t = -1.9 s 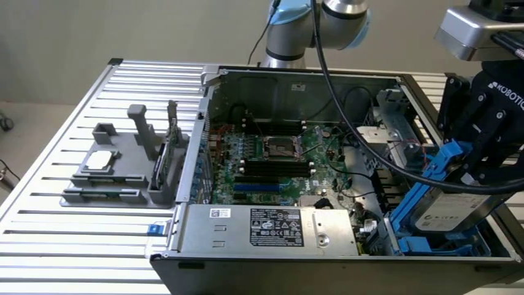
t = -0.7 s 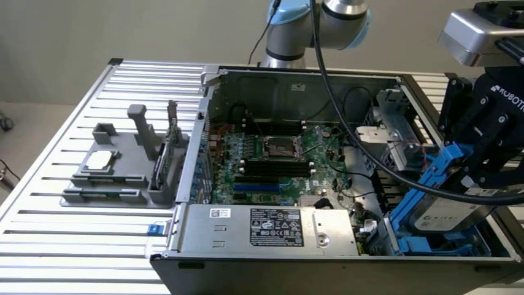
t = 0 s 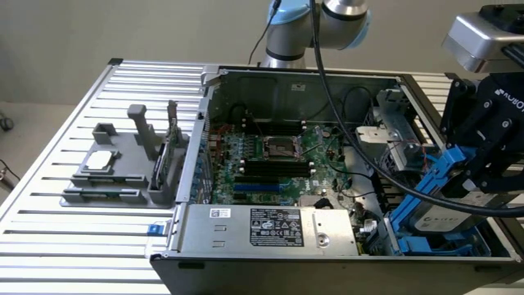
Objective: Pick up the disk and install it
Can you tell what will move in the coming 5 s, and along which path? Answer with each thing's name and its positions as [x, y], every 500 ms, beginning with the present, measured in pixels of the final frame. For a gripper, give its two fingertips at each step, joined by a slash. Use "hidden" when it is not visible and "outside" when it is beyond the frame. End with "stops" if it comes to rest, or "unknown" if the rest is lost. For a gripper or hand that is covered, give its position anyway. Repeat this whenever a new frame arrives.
hard disk in blue caddy: [453, 200] [452, 201] [450, 203] [448, 206] [445, 208] [439, 214] [432, 220] [425, 226] [419, 232] stops
gripper: [436, 183]/[445, 200] [435, 184]/[444, 201] [435, 185]/[443, 202] [434, 187]/[443, 204] [431, 190]/[440, 208] [428, 193]/[436, 210] [427, 192]/[436, 211] [426, 190]/[437, 213] [423, 184]/[434, 206] [424, 177]/[434, 199] [437, 179]/[445, 195]

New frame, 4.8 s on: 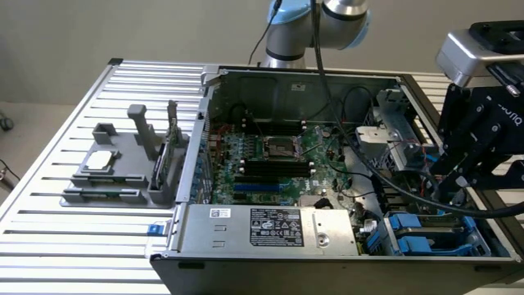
gripper: [432, 178]/[441, 196] [445, 179]/[453, 194] [447, 179]/[455, 194] stops

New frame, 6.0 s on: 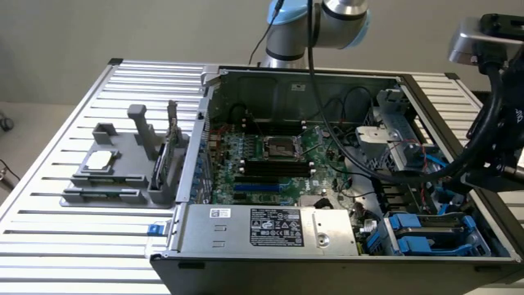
gripper: [450, 182]/[449, 196] [450, 186]/[449, 193] [450, 186]/[448, 193] [451, 187]/[448, 193] [451, 188]/[447, 193] [451, 189]/[447, 194] [452, 190]/[447, 194] [452, 191]/[446, 195] stops

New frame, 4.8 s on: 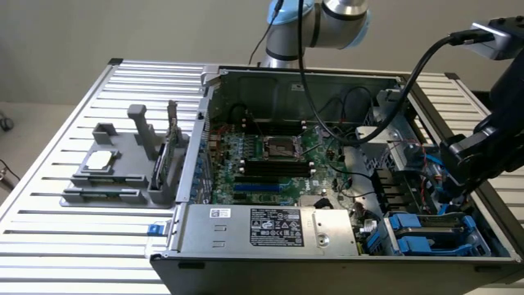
gripper: [453, 194]/[445, 196] [453, 195]/[444, 197] [453, 197]/[444, 197] [453, 198]/[444, 198] [455, 194]/[445, 194] [460, 186]/[450, 185] [468, 182]/[458, 182] [476, 182]/[466, 182] [477, 186]/[467, 185] [473, 190]/[464, 188] [470, 194]/[460, 192]

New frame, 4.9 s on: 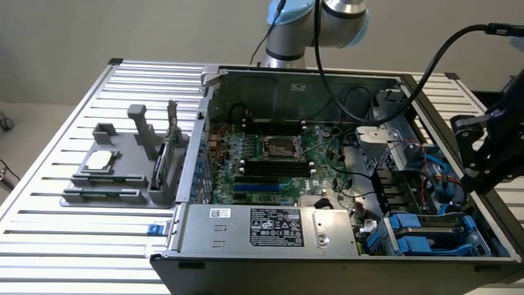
gripper: [470, 193]/[460, 191] [466, 197]/[456, 195] [464, 199]/[455, 196] [465, 200]/[455, 196] [467, 200]/[457, 197] [470, 203]/[460, 200] [468, 205]/[459, 201] [466, 208]/[456, 203] [464, 210]/[454, 205] [462, 212]/[453, 206] [460, 213]/[451, 207]

